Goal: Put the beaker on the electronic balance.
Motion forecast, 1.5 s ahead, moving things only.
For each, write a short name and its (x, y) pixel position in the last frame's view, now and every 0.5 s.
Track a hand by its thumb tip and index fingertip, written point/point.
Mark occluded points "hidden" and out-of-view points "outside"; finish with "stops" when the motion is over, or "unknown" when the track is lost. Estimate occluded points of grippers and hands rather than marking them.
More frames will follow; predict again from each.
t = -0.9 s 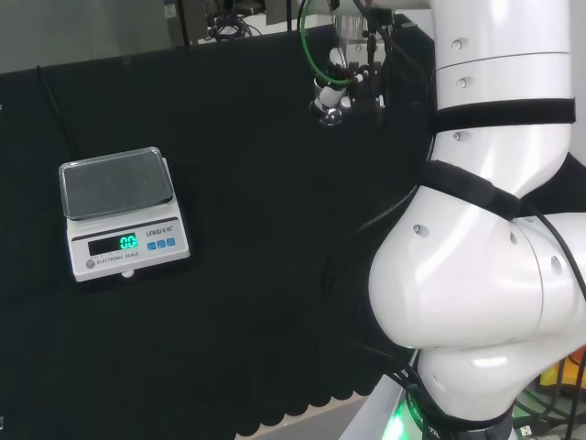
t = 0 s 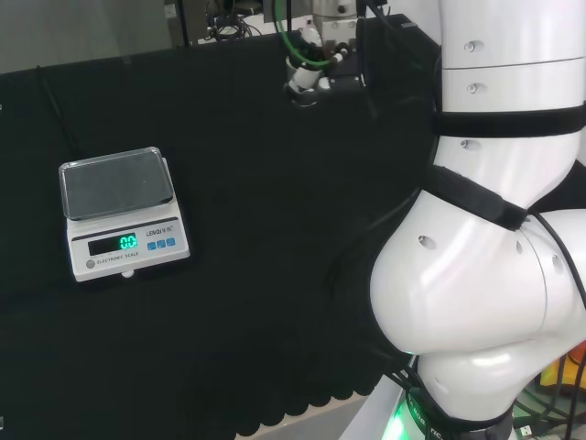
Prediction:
clear glass beaker: (301, 83) (216, 96) (146, 143) (141, 162)
five-fingered robot hand: (292, 92)/(298, 64) (210, 111)/(210, 79) (145, 159)/(138, 124) (139, 178)/(131, 143)

